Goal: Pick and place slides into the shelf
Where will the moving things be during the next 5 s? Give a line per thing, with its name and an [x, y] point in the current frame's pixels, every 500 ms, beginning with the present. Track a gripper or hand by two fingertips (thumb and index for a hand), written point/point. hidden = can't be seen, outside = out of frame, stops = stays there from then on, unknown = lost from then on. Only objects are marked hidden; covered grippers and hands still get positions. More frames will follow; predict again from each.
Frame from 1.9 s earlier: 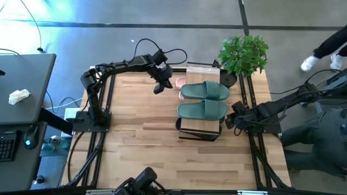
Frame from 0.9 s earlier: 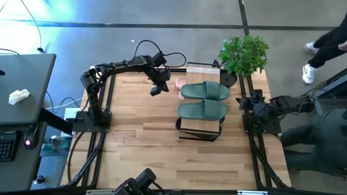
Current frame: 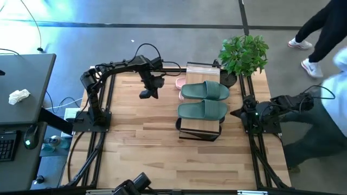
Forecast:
robot's left gripper: [157, 99]/[157, 99] [161, 107]/[161, 107] [168, 119]/[168, 119] [172, 119]/[172, 119] [169, 119]/[169, 119] [175, 123]/[175, 123] [176, 124]/[176, 124] [176, 127]/[176, 127] [174, 123]/[174, 123] [167, 93]/[167, 93] [171, 82]/[171, 82]
robot's right gripper: [230, 113]/[230, 113] [230, 114]/[230, 114] [229, 115]/[229, 115] [227, 118]/[227, 118] [225, 118]/[225, 118] stops

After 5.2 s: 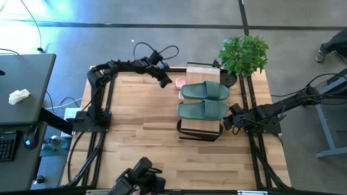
human hand: [150, 192]/[138, 187] [154, 190]/[142, 185] [155, 191]/[143, 186] [156, 190]/[145, 185] [158, 189]/[148, 184] [159, 189]/[149, 184] [155, 190]/[145, 186] [152, 191]/[140, 190] outside outside outside
robot's left gripper: [172, 83]/[172, 83] [175, 82]/[175, 82] [174, 83]/[174, 83] [175, 85]/[175, 85] [177, 83]/[177, 83] [178, 84]/[178, 84] [174, 82]/[174, 82] [175, 70]/[175, 71] [178, 71]/[178, 71] [176, 70]/[176, 70] [127, 38]/[127, 38]
robot's right gripper: [223, 119]/[223, 119] [223, 118]/[223, 118] [223, 118]/[223, 118] [223, 118]/[223, 118] [223, 118]/[223, 118] [223, 118]/[223, 118] [223, 118]/[223, 118] [228, 126]/[228, 126] [238, 140]/[238, 140] [243, 101]/[243, 101] [311, 62]/[311, 62]

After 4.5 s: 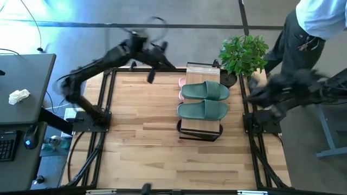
robot's left gripper: [176, 70]/[176, 70] [127, 38]/[127, 38] [99, 51]/[99, 51] [108, 66]/[108, 66] [99, 71]/[99, 71] [98, 75]/[98, 75] [111, 78]/[111, 78] [126, 84]/[126, 84] [131, 87]/[131, 87] stops
robot's right gripper: [243, 101]/[243, 101] [311, 62]/[311, 62] [265, 74]/[265, 74] [262, 68]/[262, 68] [273, 71]/[273, 71] [267, 75]/[267, 75] [243, 85]/[243, 85] [228, 93]/[228, 93] [223, 97]/[223, 97] [221, 99]/[221, 99] [221, 97]/[221, 97]

